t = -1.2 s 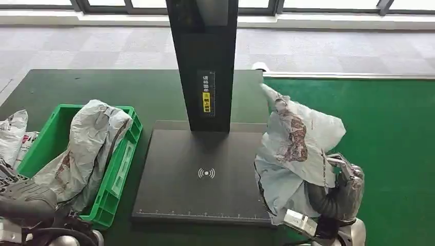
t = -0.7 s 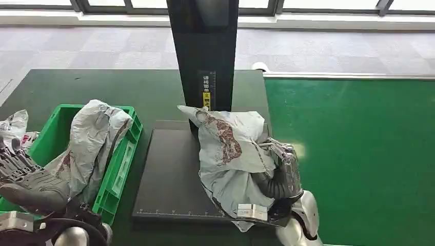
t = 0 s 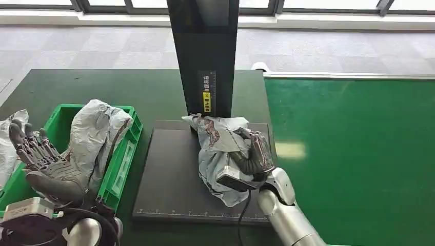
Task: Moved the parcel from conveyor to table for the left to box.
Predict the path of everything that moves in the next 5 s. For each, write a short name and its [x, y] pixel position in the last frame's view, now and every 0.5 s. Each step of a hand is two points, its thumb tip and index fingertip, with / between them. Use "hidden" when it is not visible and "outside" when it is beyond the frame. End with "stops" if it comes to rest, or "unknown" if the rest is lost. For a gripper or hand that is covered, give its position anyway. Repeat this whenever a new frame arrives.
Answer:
grey plastic parcel: [224, 158] [223, 160] [219, 170] [213, 178] [212, 181] [211, 184] [211, 186] [211, 186] [211, 187] [207, 186] [179, 171]
left robot hand: [29, 177]/[13, 127] [33, 175]/[19, 127] [54, 167]/[48, 122] [76, 163]/[71, 119] [92, 157]/[87, 116] [147, 165]/[150, 124] [203, 182]/[203, 137] [211, 182]/[218, 147] [215, 184]/[221, 161] [210, 182]/[215, 164] [177, 166]/[174, 147]
right robot hand: [230, 154]/[237, 131] [229, 153]/[236, 131] [217, 177]/[228, 141] [221, 202]/[226, 147] [223, 215]/[219, 159] [221, 226]/[226, 162] [224, 227]/[230, 157] [225, 224]/[229, 152] [225, 221]/[229, 149] [227, 222]/[233, 150] [233, 231]/[241, 153]

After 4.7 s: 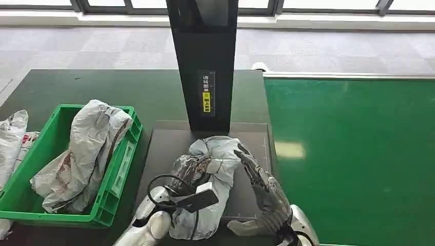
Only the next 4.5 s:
grey plastic parcel: [204, 185] [162, 162] [126, 156] [89, 150] [51, 145] [70, 148] [76, 149] [77, 150] [76, 152] [75, 153]
left robot hand: [206, 179]/[210, 162] [157, 158]/[150, 138] [116, 152]/[97, 137] [71, 148]/[48, 143] [25, 146]/[3, 153] [48, 137]/[28, 133] [58, 133]/[31, 136] [54, 136]/[19, 133] [45, 153]/[14, 139] [37, 169]/[12, 145]
right robot hand: [228, 224]/[235, 151] [237, 236]/[246, 154] [240, 237]/[253, 153] [242, 238]/[256, 152] [243, 240]/[258, 153] [242, 239]/[256, 151] [242, 237]/[256, 149] [239, 237]/[254, 149] [239, 238]/[251, 151] [239, 238]/[249, 152]

